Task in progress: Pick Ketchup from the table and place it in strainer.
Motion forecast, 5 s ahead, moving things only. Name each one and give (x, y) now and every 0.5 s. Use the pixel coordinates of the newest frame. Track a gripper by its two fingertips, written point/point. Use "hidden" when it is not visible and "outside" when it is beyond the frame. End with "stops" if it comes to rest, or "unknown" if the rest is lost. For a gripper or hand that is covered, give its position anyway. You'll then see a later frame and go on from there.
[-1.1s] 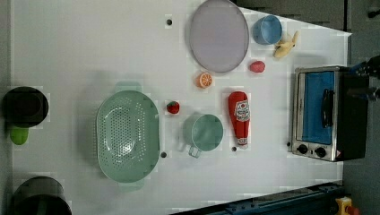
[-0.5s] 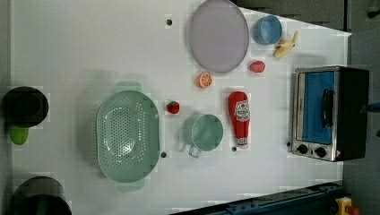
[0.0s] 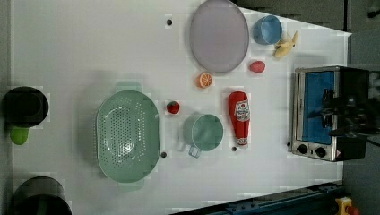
red ketchup bottle: (239, 117) (239, 117) (239, 117) (239, 117) (241, 116) (248, 115) (229, 118) (200, 123) (171, 128) (153, 131) (141, 132)
black robot gripper: (308, 115)/(316, 115) (270, 118)/(280, 115) (254, 112)/(267, 111) (236, 117)/(251, 115) (232, 121)/(248, 118) (238, 119)/(254, 117) (218, 123)/(235, 121) (186, 129)/(207, 128) (155, 135)/(178, 134) (164, 136)/(187, 136) (192, 134)/(213, 135)

